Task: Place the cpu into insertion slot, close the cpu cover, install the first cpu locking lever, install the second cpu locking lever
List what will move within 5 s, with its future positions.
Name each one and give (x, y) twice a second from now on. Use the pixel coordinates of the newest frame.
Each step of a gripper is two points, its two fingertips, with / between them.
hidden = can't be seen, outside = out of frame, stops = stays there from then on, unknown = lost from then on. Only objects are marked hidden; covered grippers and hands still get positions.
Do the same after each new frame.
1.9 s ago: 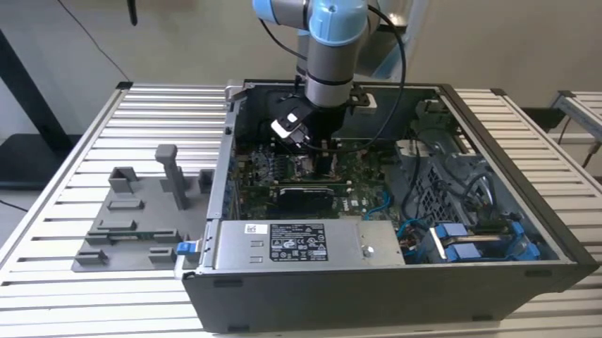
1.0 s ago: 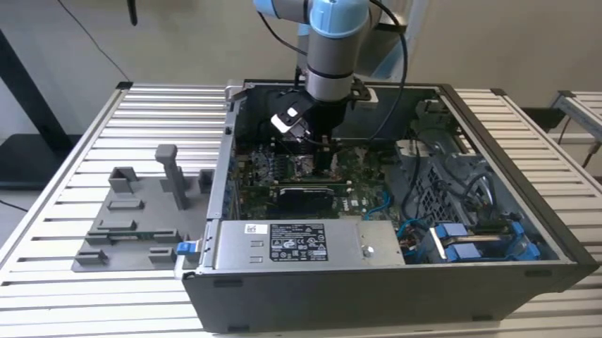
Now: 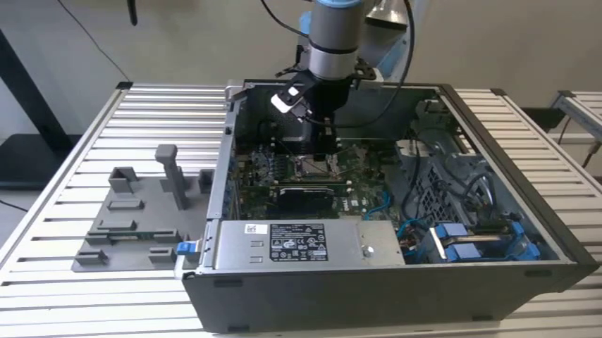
gripper: (319, 161)/(315, 143) (318, 153)/(316, 142) (318, 150)/(317, 146) (317, 148)/(317, 148) (323, 148)/(323, 148) (333, 148)/(333, 147) (342, 148)/(342, 148) (352, 148)/(352, 148) (361, 148)/(361, 148) (366, 149)/(366, 149) (367, 151)/(367, 151)

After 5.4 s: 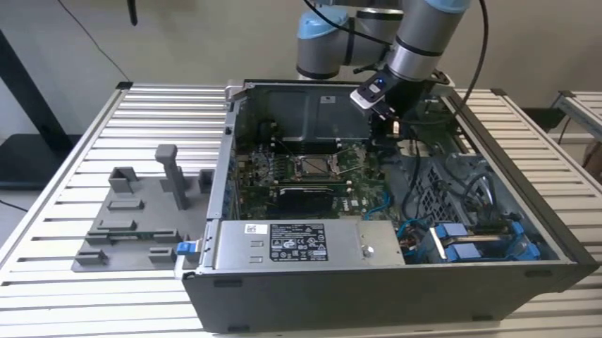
gripper: (370, 152)/(370, 152) (371, 154)/(371, 154) (371, 157)/(371, 157) (370, 160)/(370, 159) (369, 161)/(369, 161) (367, 161)/(367, 161) (367, 158)/(367, 158) (366, 157)/(366, 157) (363, 157)/(363, 156) (359, 155)/(359, 155) (353, 154)/(353, 153)

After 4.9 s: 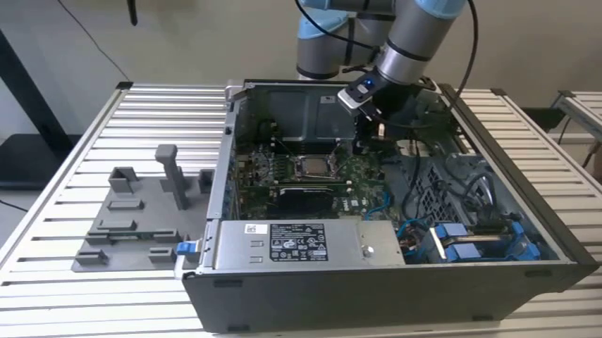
metal CPU cover frame: (341, 155) (335, 155) (327, 160) (317, 166) stops
gripper: (354, 154)/(354, 154) (347, 153)/(347, 153) (340, 153)/(340, 152) (335, 153)/(335, 152) (333, 151)/(333, 151) (331, 147)/(331, 147) (328, 145)/(327, 145) (324, 143)/(324, 143) (321, 140)/(321, 139) (317, 137)/(317, 137) (313, 135)/(313, 135)

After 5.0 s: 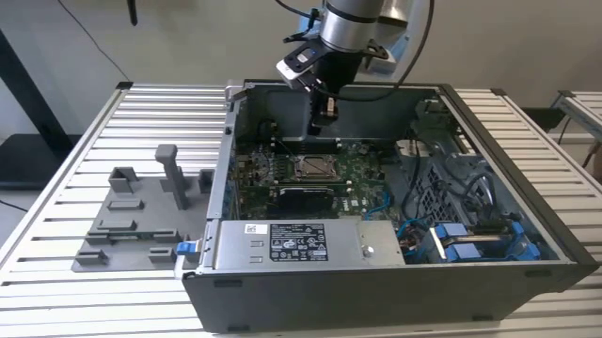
gripper: (313, 135)/(313, 135) (307, 134)/(307, 134) (301, 134)/(301, 134) (296, 134)/(296, 134) (291, 133)/(291, 133) (286, 131)/(286, 131) (281, 130)/(281, 130) (280, 130)/(280, 130) (280, 130)/(280, 130) (279, 130)/(279, 130) (273, 131)/(273, 130)

